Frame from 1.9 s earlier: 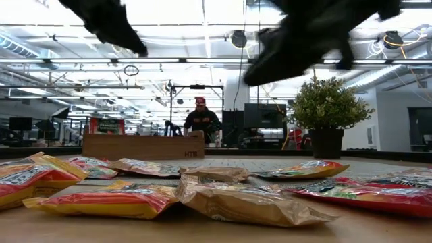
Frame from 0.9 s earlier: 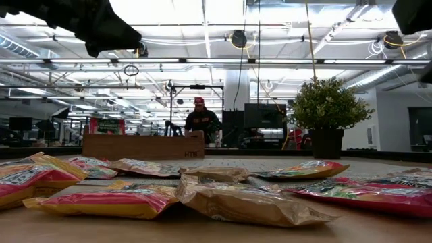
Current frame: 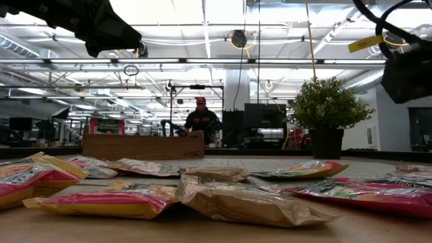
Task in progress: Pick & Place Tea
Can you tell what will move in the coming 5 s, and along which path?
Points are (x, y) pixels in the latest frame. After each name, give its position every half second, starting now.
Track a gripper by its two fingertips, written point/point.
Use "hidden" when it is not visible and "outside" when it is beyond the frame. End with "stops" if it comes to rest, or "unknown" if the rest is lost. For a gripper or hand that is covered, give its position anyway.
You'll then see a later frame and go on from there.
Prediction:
red strawberry tea packet: (422, 171) (419, 171) (419, 171) (419, 171) (419, 171) (387, 171) (383, 171) (383, 171) (383, 171) (382, 169) (374, 160)
yellow and red tea packet: (301, 171) (301, 171) (301, 171) (301, 171) (301, 171) (301, 171) (301, 171) (301, 171) (301, 171) (299, 171) (290, 170)
robot's right gripper: outside (377, 157)/(372, 160) outside outside outside (408, 169)/(408, 169) (363, 122)/(363, 122) outside (384, 162)/(384, 162) outside (413, 179)/(413, 179)

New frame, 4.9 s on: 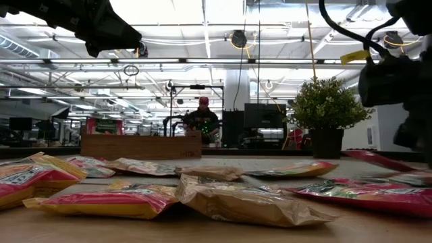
red strawberry tea packet: (378, 197) (378, 199) (378, 199) (378, 199) (378, 199) (378, 199) (378, 199) (377, 199) (376, 200) (375, 200) (323, 165)
red strawberry tea packet: (378, 161) (356, 159) (352, 159) (353, 164) (351, 167) stops
tan vanilla tea packet: (409, 180) (393, 177) (386, 176) stops
wooden tea box: (141, 146) (134, 146) stops
yellow and red tea packet: (293, 170) (278, 168) (272, 167) stops
brown tea packet: (211, 173) (201, 172) (198, 171) stops
grey woven mat: (225, 169) (218, 167) stops
robot's right gripper: (431, 182)/(431, 182) (392, 175)/(392, 175) (431, 182)/(431, 182) (371, 156)/(371, 156) (325, 125)/(324, 125) (345, 65)/(315, 79) (415, 146)/(336, 140) outside/(368, 161) outside/(350, 172) outside/(354, 195) (409, 215)/(387, 207)

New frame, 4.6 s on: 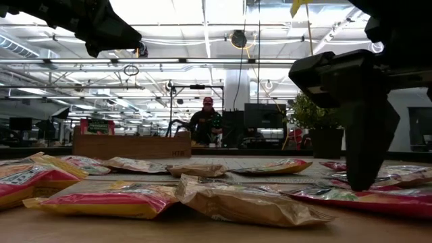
red strawberry tea packet: (375, 200) (310, 156) (245, 112) (190, 74) (171, 60) (163, 56) stops
robot's left gripper: (142, 44)/(144, 37) (142, 44)/(144, 37) (142, 44)/(144, 37) (142, 44)/(144, 37) (143, 42)/(145, 34) (146, 48)/(150, 36) (160, 55)/(164, 32) (163, 56)/(166, 39) (160, 56)/(163, 41) (160, 56)/(163, 41) (161, 52)/(162, 46)
robot's right gripper: outside/(358, 197) (406, 212)/(398, 209) (314, 121)/(312, 120) (186, 79)/(186, 78) (164, 60)/(164, 60) stops

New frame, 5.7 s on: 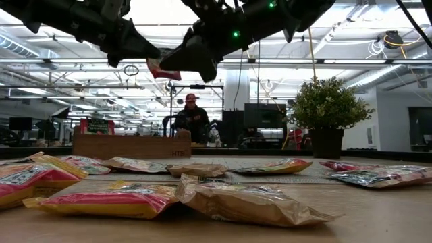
red strawberry tea packet: (163, 64) (138, 89) (113, 108) (105, 111) (97, 117) (97, 128) (96, 133) stops
robot's left gripper: (161, 53)/(161, 52) (140, 78)/(140, 78) (116, 97)/(116, 97) (101, 101)/(101, 101) (101, 105)/(101, 105) (106, 122)/(106, 122) (105, 123)/(106, 123) (104, 121)/(107, 126) (116, 92)/(120, 96) (132, 64)/(136, 65) (132, 21)/(134, 15)
robot's right gripper: (160, 65)/(162, 63) (167, 91)/(170, 87) (170, 96)/(173, 91) (177, 94)/(178, 90) (178, 81)/(180, 78) (178, 81)/(179, 78) (178, 81)/(179, 78) (178, 81)/(180, 78) (178, 81)/(180, 78) (181, 87)/(183, 84) (220, 92)/(213, 94)

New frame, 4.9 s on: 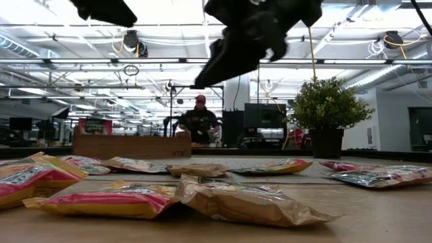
red strawberry tea packet: (95, 134) (95, 134) (95, 134) (95, 134) (92, 134) (84, 135) stops
red strawberry tea packet: (351, 167) (351, 167) (351, 167) (346, 167) (327, 166) (304, 165) (304, 165) (304, 165) (304, 165) (304, 165) (279, 143)
tan vanilla tea packet: (386, 176) (386, 176) (386, 176) (385, 176) (375, 175) (347, 171) stops
wooden tea box: (132, 146) (132, 146) (132, 146) (131, 146) (128, 146) (120, 146) stops
yellow and red tea packet: (273, 167) (273, 167) (273, 167) (272, 167) (268, 166) (252, 165) stops
brown tea packet: (198, 171) (198, 171) (198, 171) (198, 171) (196, 170) (187, 167) stops
grey woven mat: (215, 167) (215, 167) (215, 167) (215, 167) (212, 166) (202, 164) stops
robot's left gripper: (135, 25)/(138, 21) (131, 11)/(130, 2) (133, 26)/(133, 19) (132, 27)/(132, 20) (132, 27)/(132, 20) (132, 27)/(132, 20) (132, 30)/(132, 22) (131, 30)/(131, 23) stops
robot's right gripper: (200, 83)/(196, 84) (326, 122)/(317, 124) (405, 146)/(391, 154) (403, 171)/(396, 175) (345, 171)/(342, 172) (299, 122)/(298, 124) (283, 102)/(283, 102) (307, 152)/(302, 149) (303, 165)/(297, 155) (314, 176)/(311, 167) (321, 183)/(320, 183)

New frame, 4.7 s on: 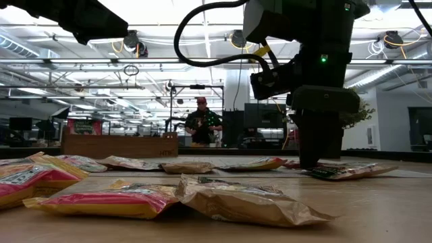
red strawberry tea packet: (304, 165) (262, 129) (219, 92) (184, 63) (182, 61) (181, 59) (177, 58) (169, 55) (126, 84) (109, 102) (94, 108)
robot's left gripper: (131, 33)/(131, 26) (131, 33)/(131, 25) (140, 48)/(144, 38) (168, 54)/(172, 42) (172, 57)/(177, 36) (175, 58)/(179, 41) (182, 55)/(182, 52) (167, 46)/(167, 46) (121, 82)/(121, 82) (113, 85)/(113, 85) (96, 101)/(96, 101)
robot's right gripper: (322, 184)/(319, 178) (306, 169)/(306, 169) (207, 90)/(207, 90) (186, 74)/(186, 74) (185, 72)/(185, 72) (182, 68)/(182, 68) (182, 67)/(182, 67) (185, 77)/(185, 74) (200, 77)/(202, 75) (224, 82)/(225, 80) (229, 91)/(229, 88)

